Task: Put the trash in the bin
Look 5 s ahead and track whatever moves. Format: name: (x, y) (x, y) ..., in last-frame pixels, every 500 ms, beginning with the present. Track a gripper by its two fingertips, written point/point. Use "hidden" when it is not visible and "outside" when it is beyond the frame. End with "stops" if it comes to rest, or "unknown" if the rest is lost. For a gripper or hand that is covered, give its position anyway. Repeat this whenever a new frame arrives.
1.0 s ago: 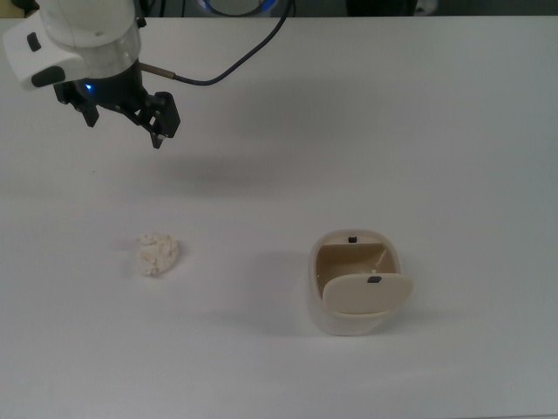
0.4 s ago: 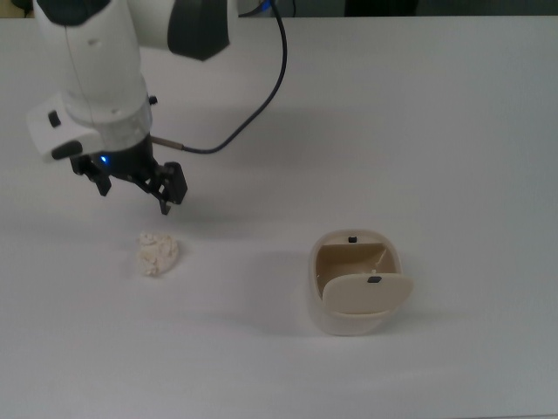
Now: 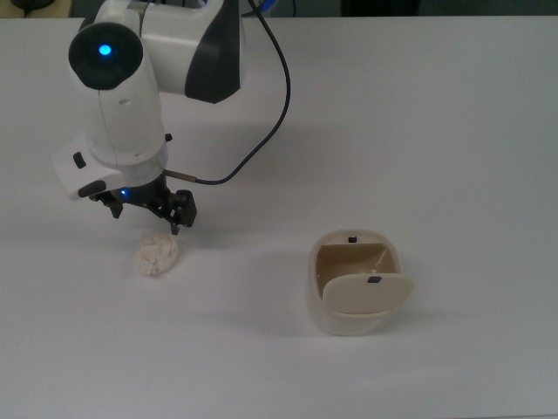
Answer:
crumpled white paper ball: (158, 254) (158, 254) (156, 253) (150, 248) (180, 236) (260, 226) (306, 235) (277, 274) (279, 274) stops
gripper: (123, 215)/(176, 230) (132, 236)/(183, 250) (134, 240)/(180, 253) (146, 250)/(164, 255) (179, 239)/(188, 242) (296, 222)/(306, 224) (314, 235)/(334, 241) (299, 226)/(350, 244) (305, 221)/(364, 241) (277, 185)/(336, 201) (198, 136)/(260, 146)

